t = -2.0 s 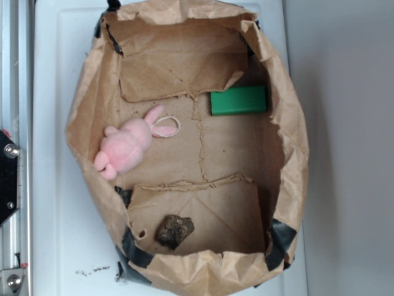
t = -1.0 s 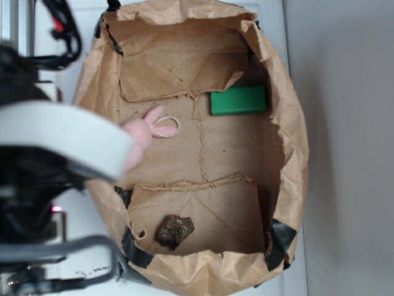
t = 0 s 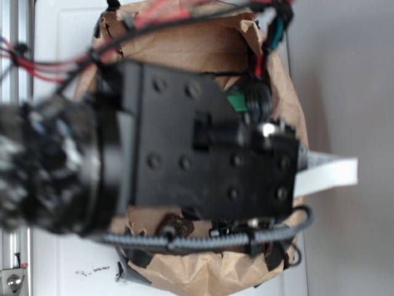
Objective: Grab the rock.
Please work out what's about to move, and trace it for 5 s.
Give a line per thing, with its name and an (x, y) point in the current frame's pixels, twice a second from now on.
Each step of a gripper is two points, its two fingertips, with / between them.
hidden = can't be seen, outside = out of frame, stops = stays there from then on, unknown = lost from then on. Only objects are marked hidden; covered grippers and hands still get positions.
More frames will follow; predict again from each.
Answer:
robot's right gripper: (209, 139)/(222, 205) (226, 166)/(218, 225) (217, 160)/(208, 219) (200, 167)/(182, 225) (199, 169)/(168, 224) (220, 180)/(188, 232) (218, 197)/(176, 239) (231, 206)/(186, 246) (226, 211)/(181, 247) (200, 204)/(152, 237) (204, 215)/(156, 247)

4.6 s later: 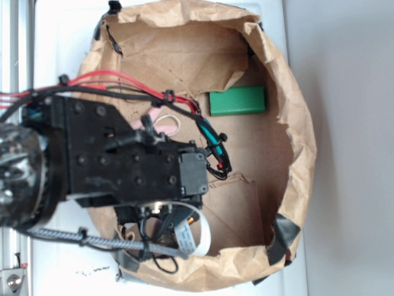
robot's right gripper: (200, 205)/(151, 238) (205, 220)/(156, 251) (198, 236)/(149, 267) (204, 244)/(155, 274) (184, 260)/(131, 285) (192, 270)/(138, 294) (193, 275)/outside (186, 279)/(145, 295) (188, 278)/(149, 294) (218, 240)/(185, 262) (236, 210)/(209, 237)

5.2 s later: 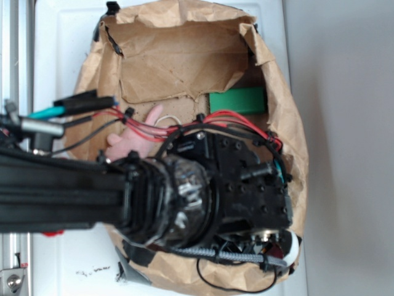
robot's right gripper: (237, 209)/(209, 236) (227, 196)/(204, 222) (220, 160)/(211, 175) (223, 172)/(197, 203) (227, 214)/(181, 251) (233, 246)/(184, 279) (238, 256)/(191, 287) (242, 242)/(206, 273) (230, 164)/(204, 205) (215, 118)/(202, 171) (204, 81)/(203, 142)

